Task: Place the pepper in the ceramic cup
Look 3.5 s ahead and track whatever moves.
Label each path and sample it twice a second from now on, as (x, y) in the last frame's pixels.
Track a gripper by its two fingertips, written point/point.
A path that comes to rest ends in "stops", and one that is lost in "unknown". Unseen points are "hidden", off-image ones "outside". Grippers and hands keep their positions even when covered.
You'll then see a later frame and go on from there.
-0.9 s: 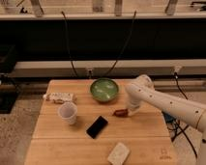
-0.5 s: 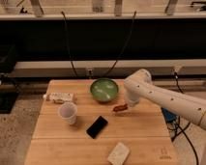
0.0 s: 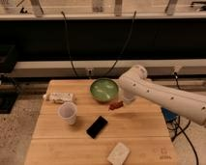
red pepper: (117, 105) (109, 105) (98, 103) (86, 101) (77, 101) (72, 103) (71, 105) (71, 108)
robot's right gripper: (124, 106)/(123, 105) (115, 104)/(114, 103) (104, 101)/(103, 100) (93, 99)/(92, 98) (83, 99)/(82, 98) (78, 100)/(77, 99) (83, 105)/(71, 98) (86, 109)/(66, 99)

